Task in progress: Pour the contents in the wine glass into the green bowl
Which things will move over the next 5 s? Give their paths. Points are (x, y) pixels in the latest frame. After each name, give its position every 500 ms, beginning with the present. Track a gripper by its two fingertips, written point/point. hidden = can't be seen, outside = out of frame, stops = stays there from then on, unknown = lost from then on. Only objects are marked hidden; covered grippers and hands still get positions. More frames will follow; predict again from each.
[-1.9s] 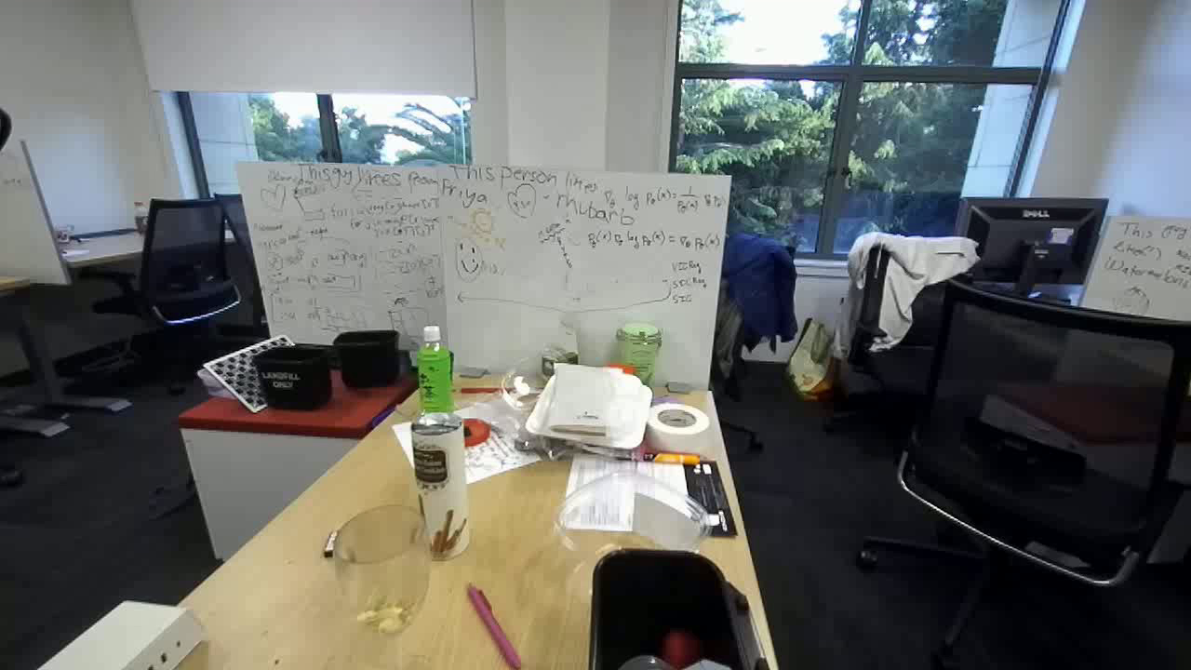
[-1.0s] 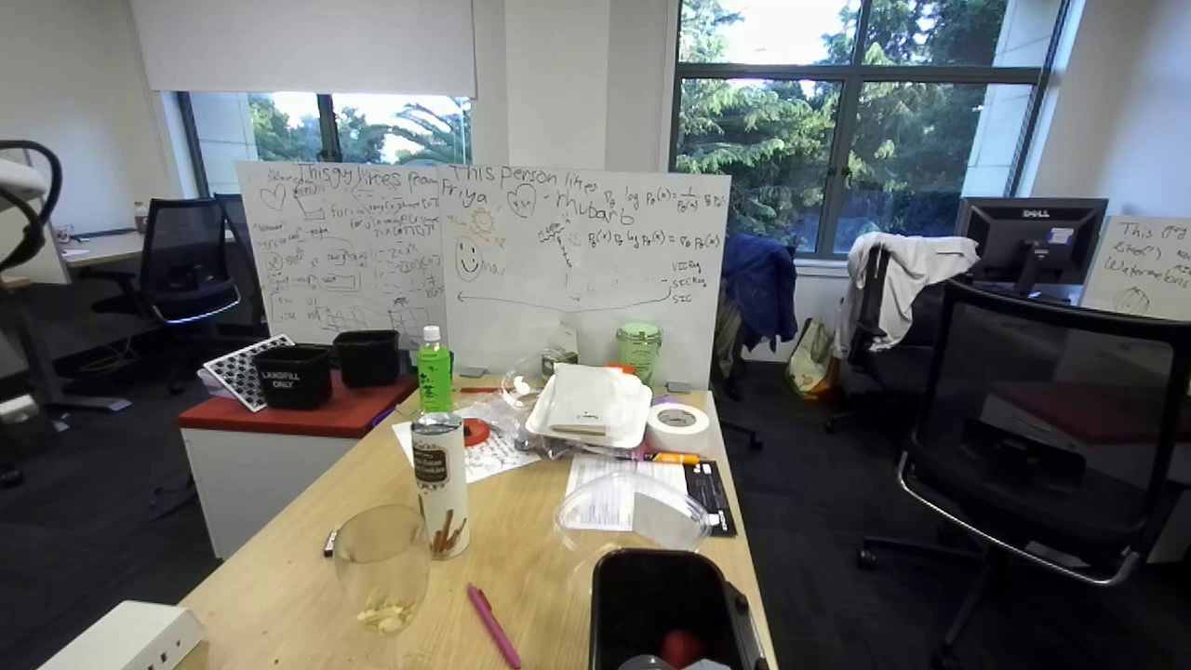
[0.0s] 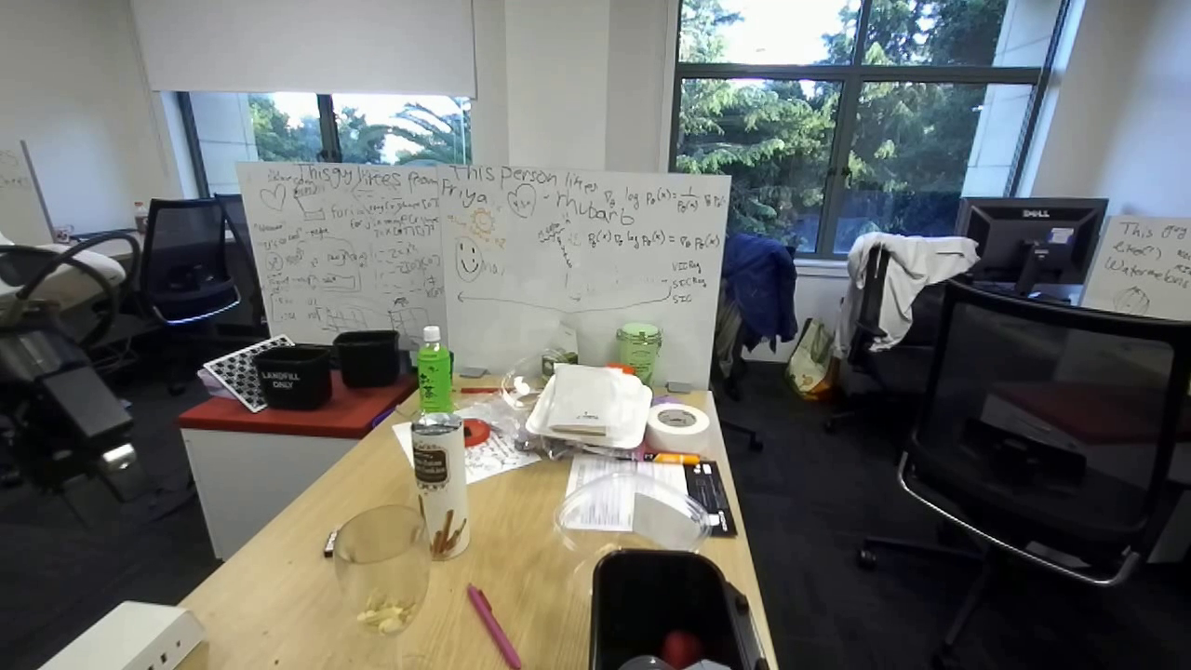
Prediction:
gripper: (146, 491)/(110, 517) (149, 502)/(115, 533) (195, 497)/(148, 562) (263, 502)/(189, 574) (277, 505)/(198, 577) (292, 504)/(217, 581) (331, 522)/(267, 607) (351, 545)/(287, 628) (393, 565)/(331, 641) (413, 578)/(354, 653) (424, 603)/(369, 668)

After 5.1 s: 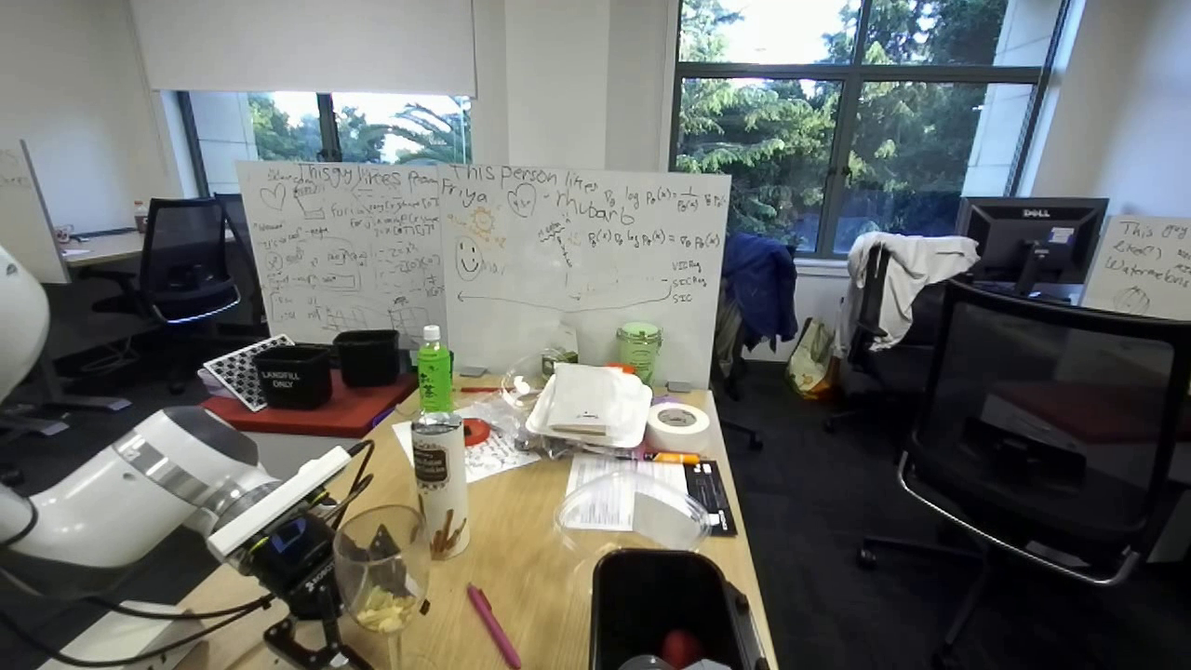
clear wine glass: (385, 588) (368, 595) (352, 603) (330, 604) (335, 588) (339, 630) (346, 642) (344, 644) (347, 638) (352, 636) hidden
pale yellow snack pieces: (385, 610) (373, 617) (361, 625) (339, 622) (339, 596) (348, 640) (353, 656) (350, 664) (350, 655) (355, 657) hidden
gripper: (423, 609)/(372, 668) (409, 639)/(391, 658) (396, 648)/(384, 659) (370, 650)/(356, 660) (374, 613)/(360, 619) (378, 635)/(364, 639) (377, 629)/(361, 633) (371, 619)/(356, 623) (373, 595)/(358, 597) (387, 600)/(371, 601) (370, 624)/(353, 627)

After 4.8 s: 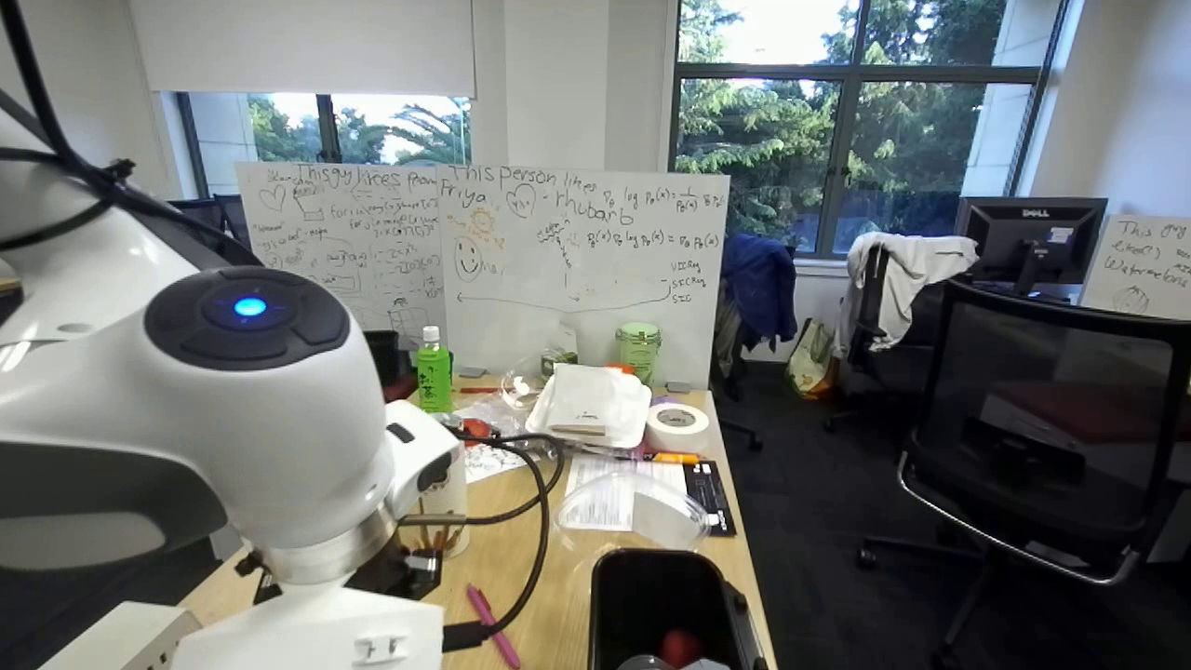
clear wine glass: hidden hidden (339, 635) (346, 629) (348, 627) (328, 632) (301, 638) (303, 648) (323, 660) (280, 661) (272, 659)
gripper: (380, 620)/(364, 622) (360, 619)/(344, 621) (370, 607)/(354, 607) (381, 597)/(366, 597) (390, 594)/(374, 594) (394, 598)/(378, 598) (369, 583)/(354, 586) outside outside outside outside

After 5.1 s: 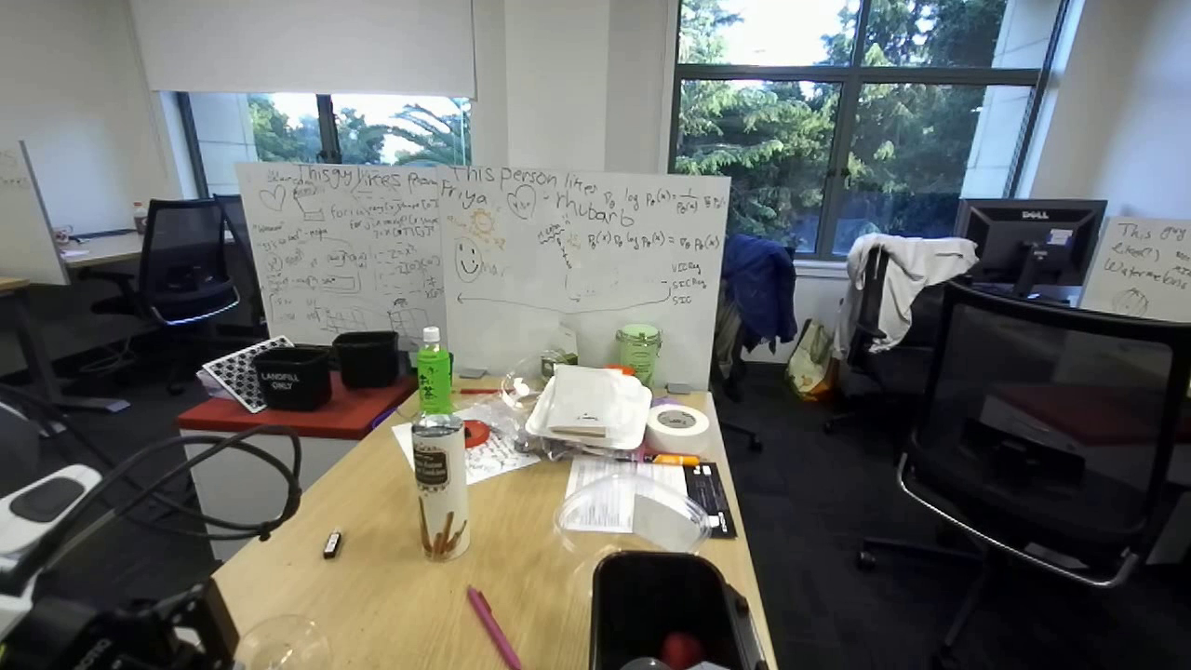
clear wine glass: (272, 659) (265, 660) (263, 642) (270, 596) (277, 549) (287, 540) (287, 540) (288, 538) (310, 534) (333, 529) (355, 525)
gripper: outside outside (256, 660)/outside (288, 568)/(283, 584) (324, 559)/(321, 574) (335, 551)/(332, 566) (335, 551)/(332, 566) (335, 551)/(332, 567) (342, 514)/(341, 526) (355, 526)/(354, 538) (364, 550)/(364, 560)

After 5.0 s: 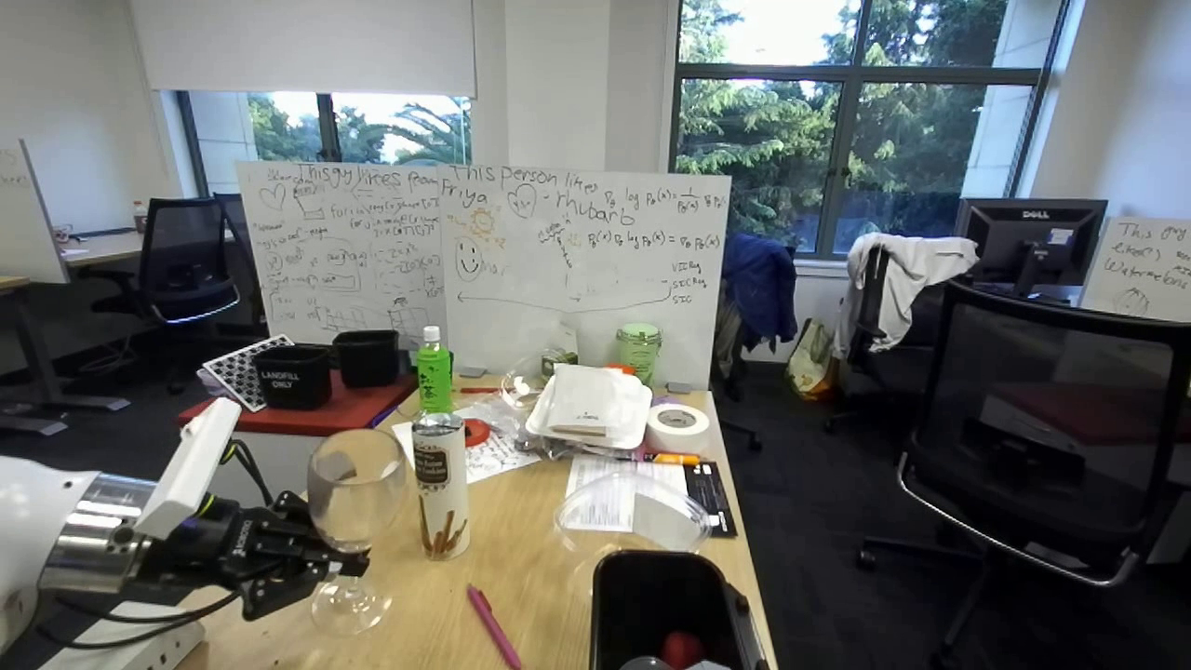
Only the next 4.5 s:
clear wine glass: (355, 525) (369, 532) (365, 551) (359, 571) (354, 584) stops
gripper: (364, 550)/(364, 560) (379, 559)/(379, 567) (379, 577)/(378, 585) (370, 605)/(367, 614) (378, 623)/(374, 635) (386, 611)/(369, 663) (351, 576)/(321, 655) (298, 565)/(268, 647) (250, 524)/(222, 608) (211, 465)/(189, 546)

